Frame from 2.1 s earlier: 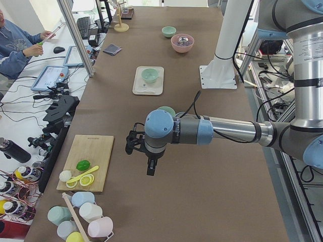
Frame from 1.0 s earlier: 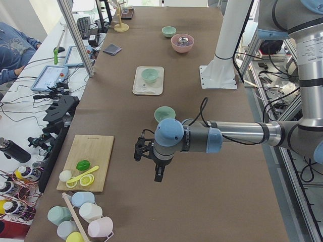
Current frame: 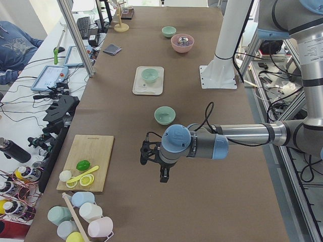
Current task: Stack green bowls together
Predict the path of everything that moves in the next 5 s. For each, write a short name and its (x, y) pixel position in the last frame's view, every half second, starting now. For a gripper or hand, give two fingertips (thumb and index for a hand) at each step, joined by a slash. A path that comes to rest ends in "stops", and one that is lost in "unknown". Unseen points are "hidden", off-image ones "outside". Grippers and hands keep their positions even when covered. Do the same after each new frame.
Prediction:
green bowl: (169, 32) (169, 32) (169, 32) (169, 32) (169, 32) (169, 32) (168, 31) (158, 33) (150, 35) (148, 42) (147, 50)
human hand on the right: outside outside outside outside outside outside outside outside (1, 10)/(0, 4) (11, 18)/(9, 16) (23, 29)/(20, 31)
robot's left gripper: (162, 177)/(164, 157) (160, 171)/(160, 151) (156, 162)/(157, 144) (157, 151)/(158, 135) (156, 147)/(156, 131) (156, 146)/(156, 131) (155, 144)/(155, 129) (154, 138)/(155, 125) (158, 131)/(160, 120) (162, 126)/(164, 117) (161, 125)/(163, 118)
robot's right gripper: (163, 4)/(162, 1) (162, 12)/(160, 8) (162, 19)/(160, 16) (163, 23)/(162, 21) (165, 27)/(163, 25) (166, 29)/(164, 27) (166, 29)/(166, 29) (159, 30)/(159, 29) (149, 32)/(149, 32) (146, 39)/(146, 39) (146, 46)/(146, 46)

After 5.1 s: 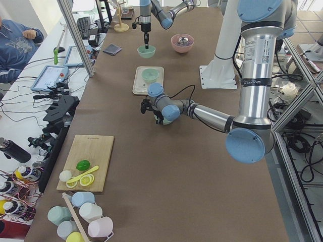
green bowl: (146, 51) (147, 57) (149, 62) (150, 68) (150, 71) (149, 74) stops
green bowl: (165, 115) hidden hidden hidden hidden (150, 68) (150, 69) (150, 71) stops
robot's left gripper: (161, 125)/(163, 119) (162, 120)/(162, 119) (161, 113)/(161, 113) (159, 102)/(159, 102) (156, 93)/(156, 93) (151, 77)/(151, 76) (150, 72)/(150, 71) (151, 72)/(151, 72) (150, 73)/(150, 72) (149, 76)/(149, 71) (146, 80)/(146, 69)
robot's right gripper: (147, 48)/(147, 48) (148, 56)/(148, 56) (148, 61)/(149, 61) (150, 65)/(150, 65) (148, 66)/(149, 65) (144, 55)/(146, 52) (142, 40)/(144, 37) (143, 35)/(143, 33) (143, 34)/(143, 31) (143, 33)/(143, 31) (142, 31)/(143, 28)

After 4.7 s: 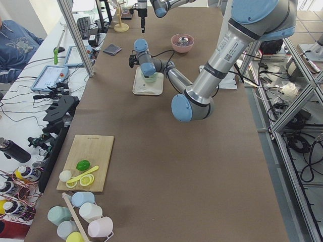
human hand on the left: outside outside outside outside outside (12, 36)/(15, 36) (33, 50)/(36, 53) (34, 49)/(38, 52) (35, 48)/(39, 50) stops
human hand on the right: outside outside outside outside outside outside (33, 39)/(37, 42) (36, 43)/(41, 45) (39, 47)/(44, 49) stops
robot's left gripper: (148, 77)/(149, 70) (142, 85)/(143, 74) (132, 108)/(137, 96) (136, 141)/(143, 127) (147, 167)/(152, 151) (152, 181)/(154, 163) (153, 188)/(153, 168) (150, 187)/(150, 167) (145, 183)/(146, 163) stops
robot's right gripper: (143, 32)/(143, 30) (142, 29)/(142, 27) (142, 20)/(141, 16) (144, 13)/(143, 8) (149, 8)/(148, 4) stops

